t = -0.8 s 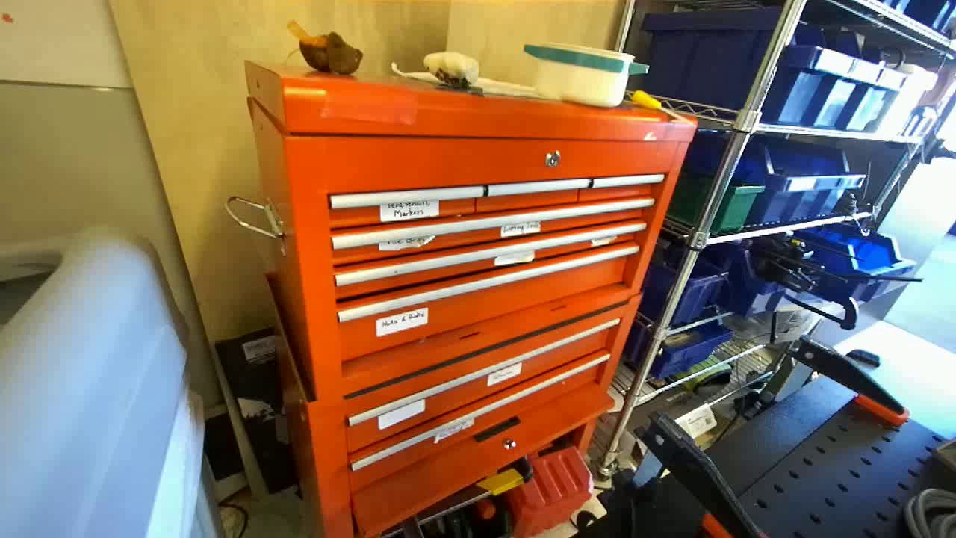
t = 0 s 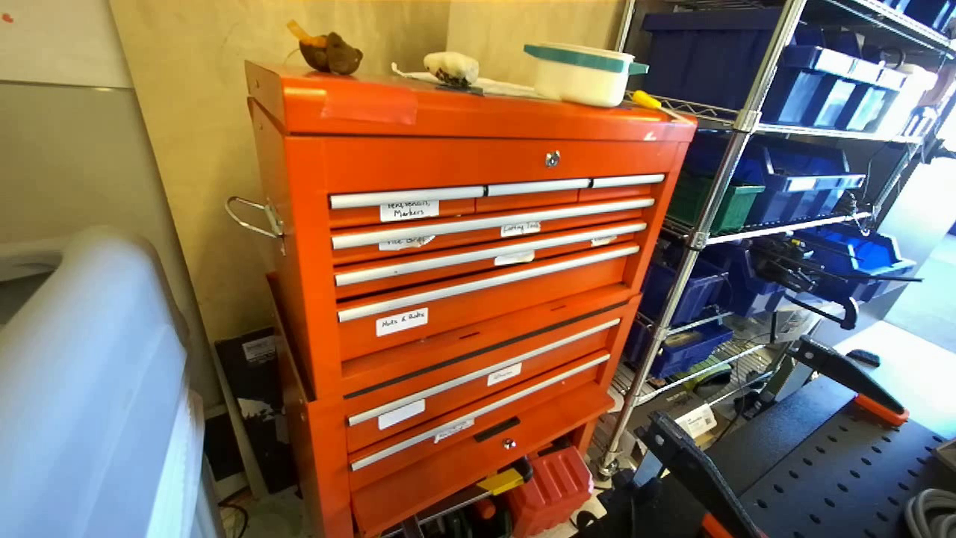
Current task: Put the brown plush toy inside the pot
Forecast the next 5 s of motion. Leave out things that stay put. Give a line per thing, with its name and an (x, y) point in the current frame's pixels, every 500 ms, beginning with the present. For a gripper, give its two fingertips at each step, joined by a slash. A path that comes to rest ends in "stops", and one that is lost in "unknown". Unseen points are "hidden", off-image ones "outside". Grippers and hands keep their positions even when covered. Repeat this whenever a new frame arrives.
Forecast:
brown plush toy: (330, 54) (330, 54) (330, 54) (330, 54) (330, 54) (330, 54) (329, 45) hidden hidden (595, 4) (597, 50)
black robot gripper: outside outside outside outside outside (303, 54)/(364, 69) (313, 49)/(346, 63) outside outside (589, 6)/(603, 13) (595, 43)/(611, 50)

